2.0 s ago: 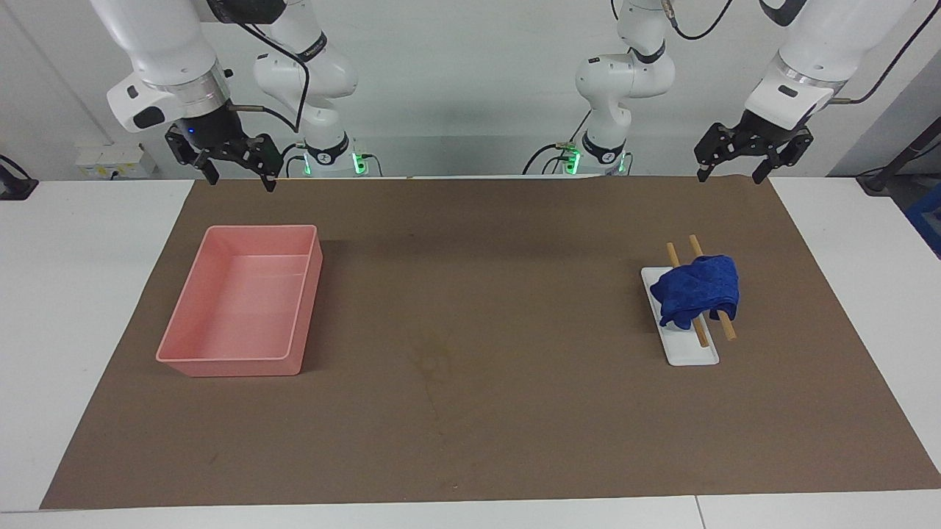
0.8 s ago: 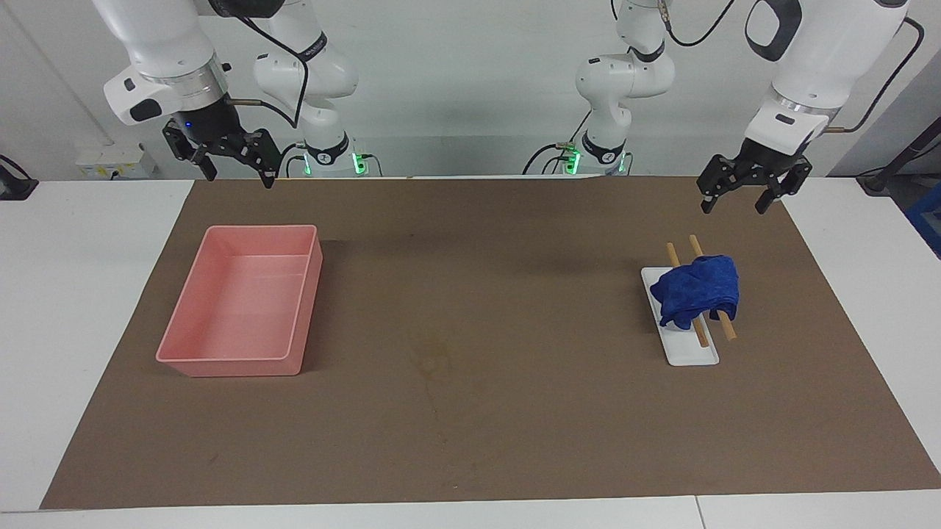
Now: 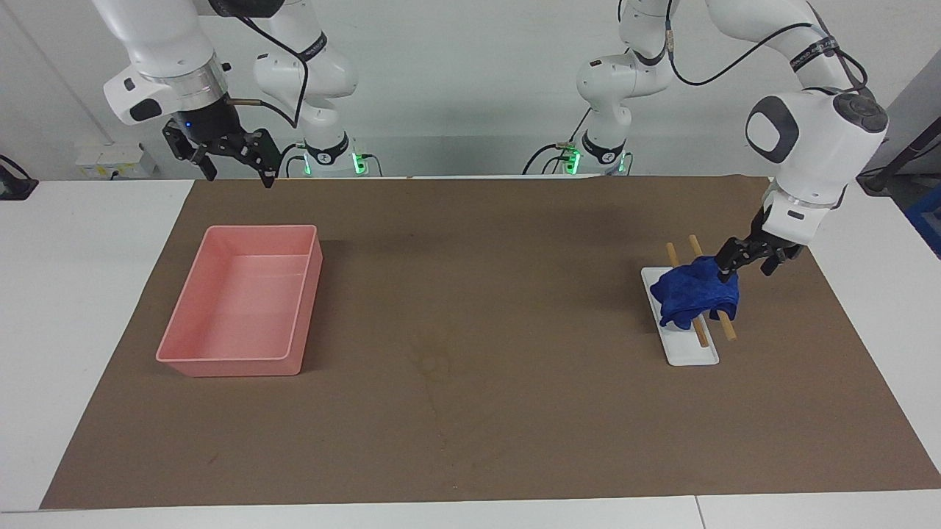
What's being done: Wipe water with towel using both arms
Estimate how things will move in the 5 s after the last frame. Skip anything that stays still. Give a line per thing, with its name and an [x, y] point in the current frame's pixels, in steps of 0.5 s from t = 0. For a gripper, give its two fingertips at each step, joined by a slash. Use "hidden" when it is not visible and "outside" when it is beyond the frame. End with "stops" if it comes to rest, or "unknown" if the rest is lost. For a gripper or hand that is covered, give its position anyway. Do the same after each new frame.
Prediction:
blue towel: [695, 289] [695, 291] [691, 287] [681, 272] [645, 246] [605, 236] [575, 231] [548, 225] [536, 204] stops
robot's left gripper: [726, 279]/[767, 271] [710, 287]/[747, 279] [711, 282]/[722, 280] [701, 267]/[706, 265] [670, 239]/[671, 233] [632, 227]/[630, 220] [603, 221]/[600, 213] [578, 214]/[573, 205] [561, 187]/[557, 179] [560, 187]/[556, 179] [552, 178]/[549, 170]
robot's right gripper: [215, 177]/[268, 184] [215, 177]/[268, 184] [215, 177]/[268, 184] [217, 177]/[270, 183] [262, 173]/[310, 178] [363, 158]/[401, 168] [465, 141]/[487, 160] [505, 146]/[520, 169] [532, 152]/[547, 173] [524, 168]/[537, 187] [518, 193]/[529, 213]

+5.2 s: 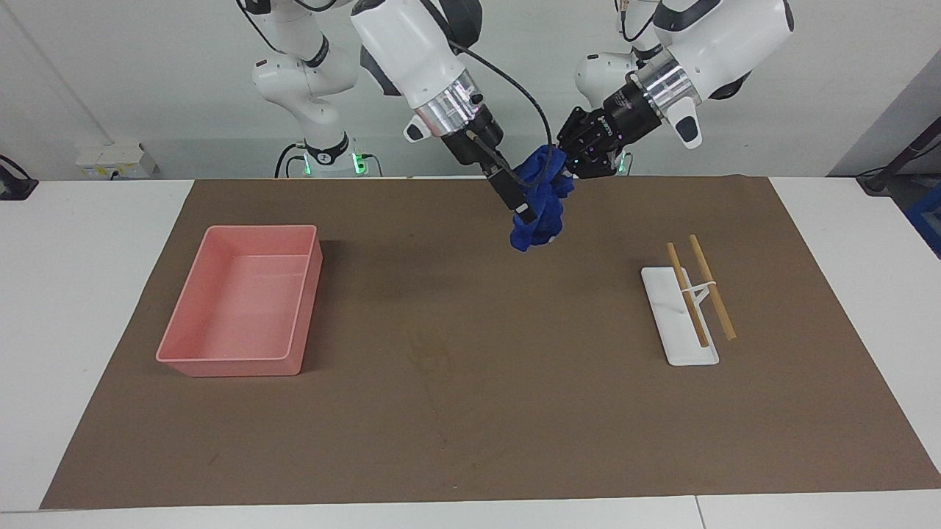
blue towel: [540, 198] [541, 210] [538, 213] [530, 222] [504, 269] [470, 341] [446, 386] [443, 392] [436, 368] [423, 340] [402, 321]
robot's left gripper: [549, 179]/[546, 171] [555, 192]/[551, 185] [544, 193]/[540, 185] [562, 203]/[543, 171] [610, 222]/[599, 196] [652, 231]/[669, 216] [656, 216]/[701, 211] [671, 229]/[720, 229] [679, 201]/[729, 202] [690, 201]/[741, 201] [690, 202]/[741, 202]
robot's right gripper: [519, 199]/[531, 221] [524, 210]/[535, 227] [523, 221]/[525, 225] [520, 224]/[522, 227] [498, 270]/[501, 272] [460, 355]/[464, 356] [442, 401]/[448, 401] [439, 400]/[445, 399] [428, 367]/[434, 367] [417, 339]/[423, 339] [397, 325]/[403, 325]

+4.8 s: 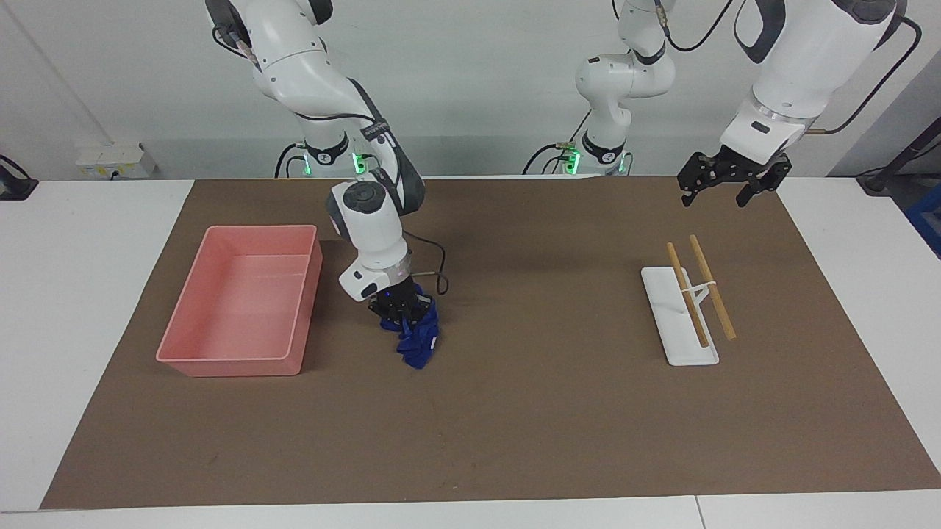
blue towel: [413, 328] [383, 309] [359, 255] [306, 246] [264, 267] [270, 283] stops
robot's right gripper: [405, 330]/[411, 330] [375, 310]/[381, 310] [353, 259]/[359, 260] [292, 239]/[299, 241] [240, 282]/[246, 283] [258, 282]/[268, 284] [232, 244]/[275, 250] [216, 208]/[268, 213] [210, 194]/[265, 201] [204, 174]/[259, 182] [206, 171]/[260, 179]

